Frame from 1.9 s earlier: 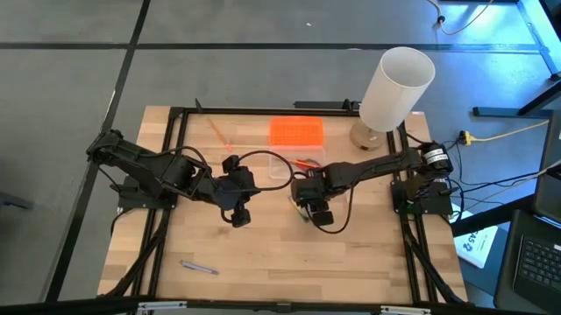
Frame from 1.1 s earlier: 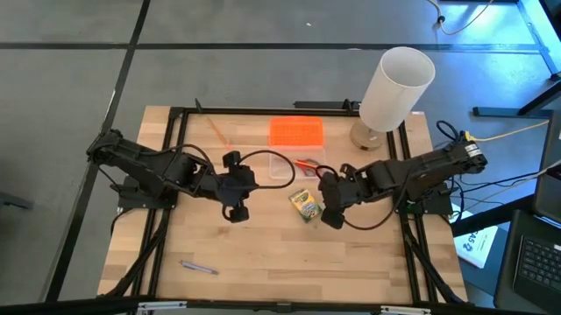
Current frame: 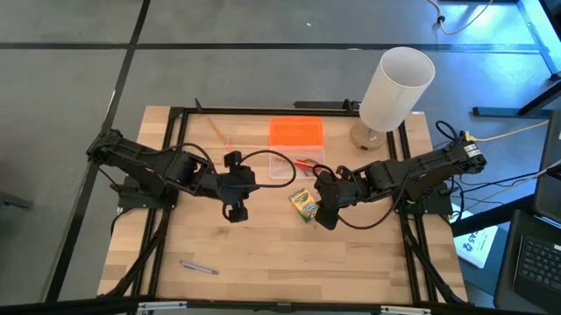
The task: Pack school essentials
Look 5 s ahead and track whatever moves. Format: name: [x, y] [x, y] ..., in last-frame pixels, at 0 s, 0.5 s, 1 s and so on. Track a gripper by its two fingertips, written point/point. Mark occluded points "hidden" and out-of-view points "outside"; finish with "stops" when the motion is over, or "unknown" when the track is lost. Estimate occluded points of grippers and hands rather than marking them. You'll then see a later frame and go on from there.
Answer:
robot's right gripper: [317, 204]/[320, 196] [314, 210]/[321, 197] [305, 211]/[316, 192] [303, 208]/[316, 192] [299, 213]/[312, 196] [299, 213]/[312, 196] [300, 209]/[314, 193] [299, 209]/[313, 193] stops

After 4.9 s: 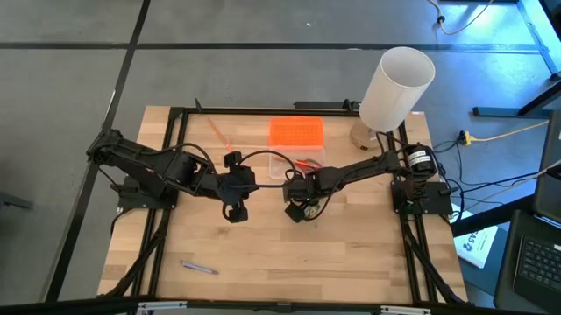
yellow and green crayon box: [302, 205] [302, 205] [301, 204] [301, 204] hidden hidden hidden hidden hidden hidden [293, 196]
robot's right gripper: [295, 211]/[309, 196] [296, 213]/[309, 198] [296, 215]/[308, 198] [297, 213]/[307, 195] [297, 214]/[306, 195] [296, 212]/[305, 195] [296, 212]/[304, 197] [296, 211]/[303, 197] [295, 211]/[303, 197] [295, 211]/[303, 197] [291, 210]/[297, 195]

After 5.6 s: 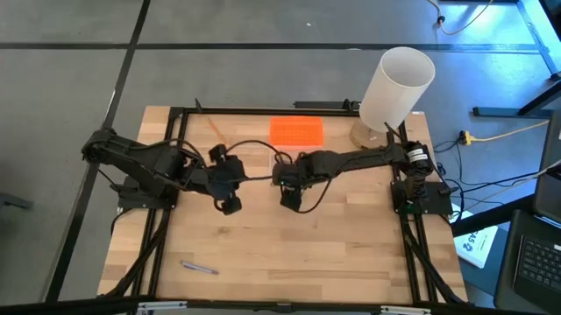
yellow and green crayon box: [287, 180] [285, 159] [284, 147] [284, 150] [287, 159] [288, 163] stops
robot's left gripper: [247, 179]/[247, 179] [239, 169]/[239, 169] [239, 158]/[239, 158] [238, 152]/[238, 152] stops
robot's right gripper: [288, 191]/[294, 176] [287, 166]/[290, 150] [284, 156]/[284, 139] [289, 158]/[289, 142] [291, 167]/[289, 151] [291, 171]/[290, 156] [291, 171]/[290, 155] [291, 170]/[290, 155] [291, 171]/[289, 156] [290, 173]/[288, 154] [286, 169]/[285, 149]

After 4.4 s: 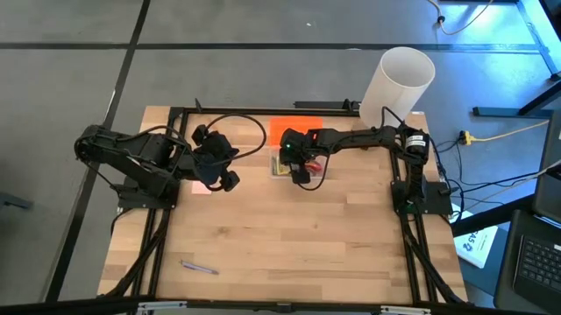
robot's left gripper: [239, 151]/[239, 151] [239, 151]/[239, 151] [239, 151]/[239, 151] [239, 151]/[239, 151] [237, 148]/[237, 148] [209, 135]/[209, 135] [207, 141]/[207, 141] [206, 158]/[206, 158] [226, 149]/[226, 149] [230, 145]/[230, 145] [232, 148]/[232, 148]
robot's right gripper: [290, 172]/[288, 154] [286, 170]/[285, 150] [285, 165]/[285, 144] [274, 168]/[274, 147] [263, 176]/[263, 154] [240, 169]/[243, 147] [236, 167]/[241, 147] [248, 164]/[252, 143] [281, 162]/[282, 140] [304, 171]/[303, 149] [302, 170]/[302, 148]

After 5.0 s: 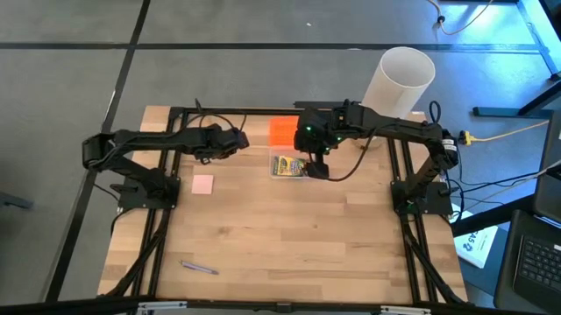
robot's right gripper: [302, 170]/[302, 148] [297, 159]/[302, 137] stops

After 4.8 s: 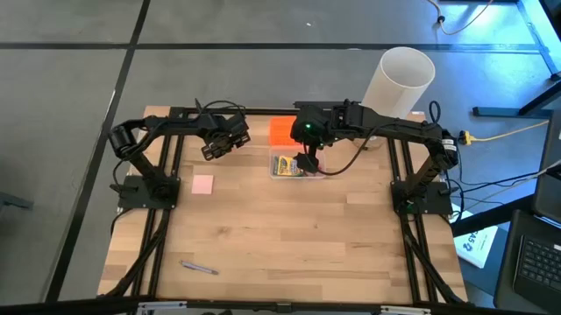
robot's left gripper: [226, 153]/[237, 147] [226, 152]/[237, 147] [225, 151]/[235, 146] [224, 151]/[235, 146] [217, 151]/[228, 147] [221, 150]/[231, 145] [222, 150]/[230, 146] [224, 150]/[227, 148] [224, 150]/[225, 150] [224, 156]/[226, 156] [223, 158]/[224, 158]

